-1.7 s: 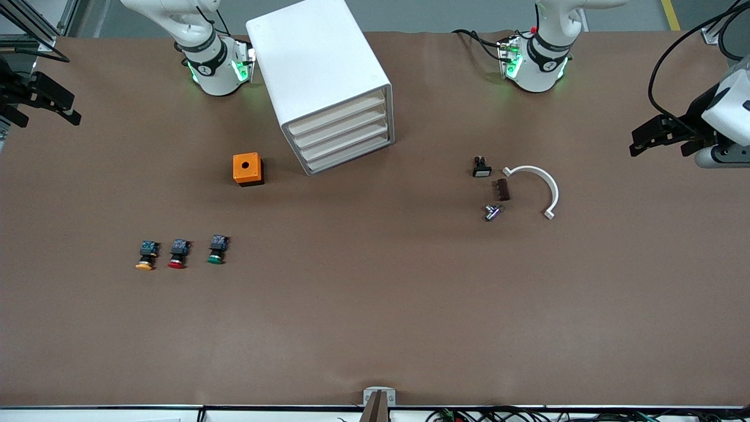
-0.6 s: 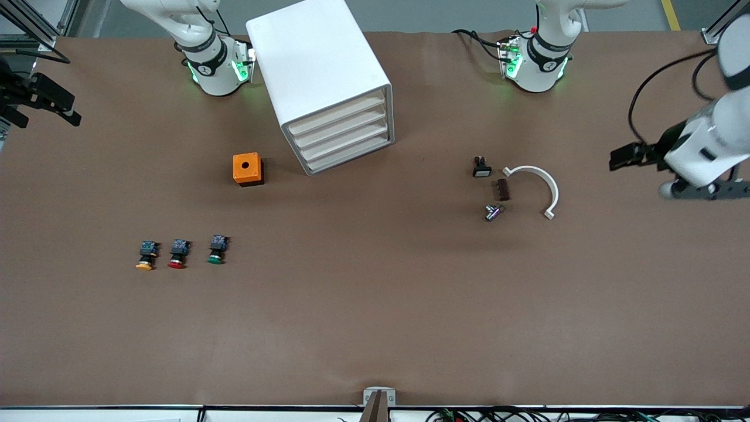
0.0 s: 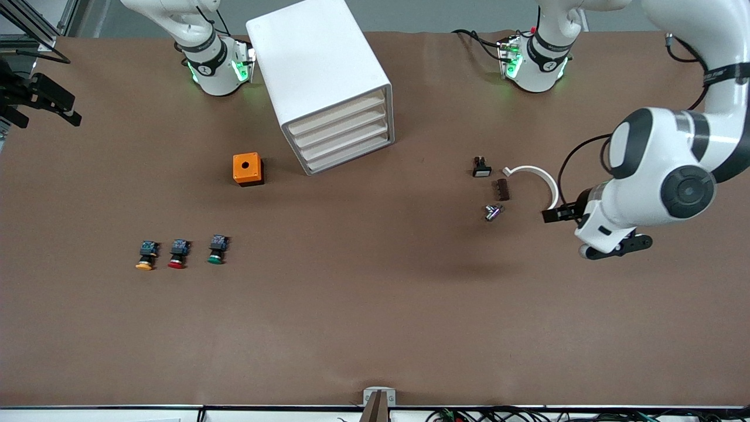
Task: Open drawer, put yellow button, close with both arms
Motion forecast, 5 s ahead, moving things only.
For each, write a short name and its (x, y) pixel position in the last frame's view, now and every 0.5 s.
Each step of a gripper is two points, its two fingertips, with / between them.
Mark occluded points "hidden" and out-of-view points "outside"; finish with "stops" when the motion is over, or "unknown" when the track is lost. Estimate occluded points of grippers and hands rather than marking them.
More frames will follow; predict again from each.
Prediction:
white top drawer: (320, 70) (320, 70) (320, 70) (320, 70) (320, 70) (320, 70) (320, 70) (320, 70) (320, 70) (326, 84) (335, 103)
robot's left gripper: (547, 216)/(584, 207) (502, 216)/(528, 193) (458, 203)/(475, 171) (425, 187)/(431, 153) (403, 166)/(405, 137) (386, 142)/(388, 119) (372, 125)/(374, 104) (366, 112)/(367, 97) (366, 105)/(366, 100) (369, 114)/(370, 110) (382, 134)/(382, 130)
robot's right gripper: (29, 124)/(78, 122) (29, 124)/(78, 122) (29, 124)/(78, 122) (28, 125)/(77, 123) (28, 125)/(77, 123) (28, 125)/(77, 123) (28, 125)/(77, 123) (28, 125)/(77, 123) (28, 125)/(77, 123) (30, 126)/(78, 124) (43, 146)/(88, 145)

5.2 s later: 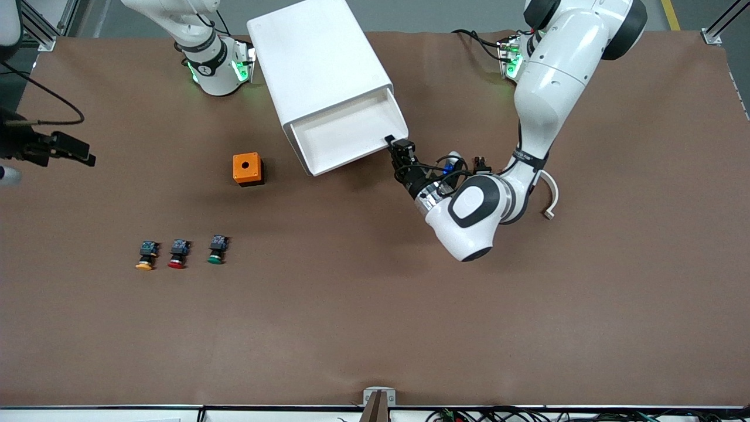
yellow push button: (148, 256) (148, 256) (148, 256) (148, 256) (148, 256) (148, 256) (148, 256) (147, 255) (143, 255) (150, 245) (165, 221)
robot's left gripper: (386, 141)/(387, 136) (394, 154)/(394, 149) (397, 169)/(400, 150) (416, 191)/(433, 161) (429, 224)/(453, 200) (443, 246)/(473, 228) (432, 256)/(464, 241) stops
robot's right gripper: (49, 160)/(92, 160) (53, 189)/(94, 190) (82, 215)/(118, 217) (105, 230)/(138, 233) (123, 240)/(154, 242) (129, 245)/(159, 248) (134, 248)/(162, 250) (144, 250)/(157, 251) (142, 248)/(154, 249) (146, 237)/(160, 240) (166, 207)/(180, 213)

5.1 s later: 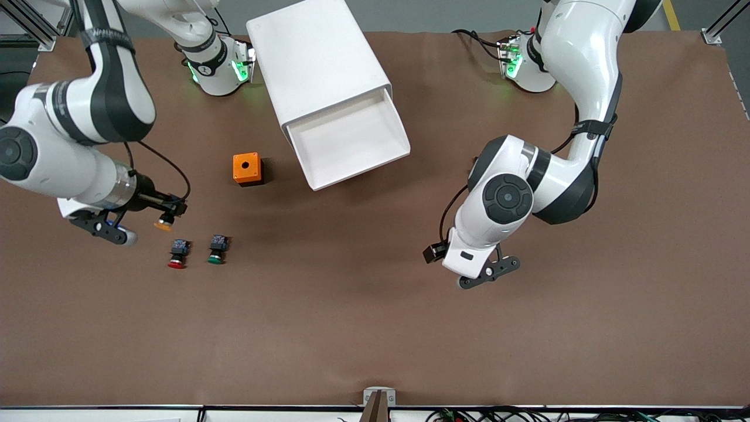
yellow push button: (168, 217) (195, 199) (252, 177) (303, 157) (339, 142) (354, 137) (359, 140) (360, 140) (360, 140) (360, 140) hidden
robot's left gripper: (434, 258)/(468, 244) (435, 258)/(469, 244) (435, 258)/(468, 244) (430, 253)/(464, 240) (421, 245)/(456, 233) (409, 237)/(444, 227) (400, 233)/(434, 220) (395, 231)/(426, 213) (385, 222)/(417, 205) (361, 195)/(394, 182) (349, 181)/(381, 170)
robot's right gripper: (169, 202)/(183, 208) (198, 182)/(212, 190) (260, 160)/(272, 170) (310, 143)/(322, 154) (345, 127)/(356, 138) (356, 125)/(366, 135) (360, 129)/(371, 138) (354, 122)/(376, 139) (311, 114)/(348, 129) (199, 135)/(244, 139) (89, 155)/(134, 152)

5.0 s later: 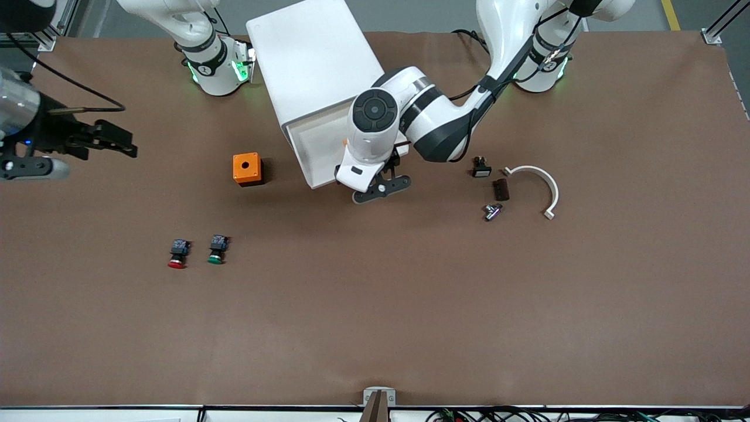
white top drawer: (342, 123) (334, 107) (326, 88) (321, 72) stops
robot's left gripper: (349, 181)/(381, 170) (337, 164)/(369, 154) (327, 149)/(359, 139) (320, 135)/(352, 125) (318, 132)/(349, 122) (321, 145)/(353, 133) (366, 196)/(397, 178) (416, 222)/(445, 199) (457, 227)/(488, 206) (509, 208)/(548, 206) (571, 186)/(611, 189)
robot's right gripper: (89, 155)/(134, 152) (65, 179)/(113, 178) (51, 185)/(98, 181) (46, 180)/(93, 179) (33, 169)/(83, 169) (22, 152)/(72, 151) (13, 146)/(64, 140) (22, 129)/(72, 123) (27, 125)/(76, 119) (28, 123)/(77, 118) (23, 126)/(72, 123)

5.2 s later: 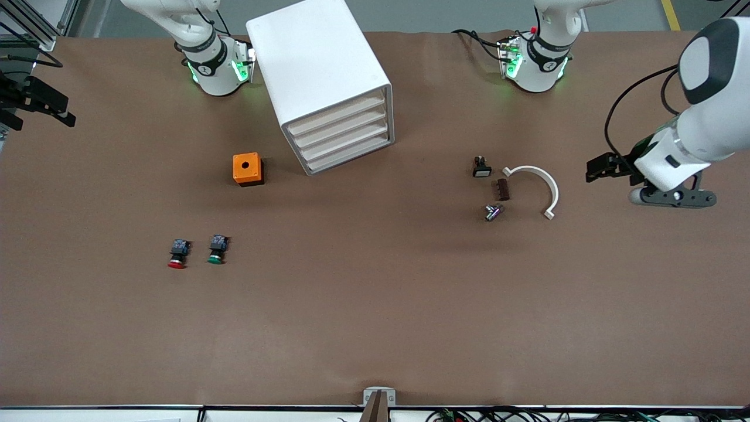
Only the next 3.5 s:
robot's left gripper: (590, 179)/(630, 181) (608, 172)/(651, 173) (614, 172)/(656, 172) (616, 171)/(658, 172) (621, 172)/(664, 173) (635, 167)/(680, 168) (641, 162)/(687, 161) (642, 162)/(688, 161)
robot's right gripper: (24, 126)/(73, 123) (25, 126)/(74, 123) (24, 127)/(73, 123) (24, 127)/(73, 123) (24, 127)/(74, 123) (21, 126)/(70, 123) (27, 137)/(74, 136) (51, 173)/(94, 172)

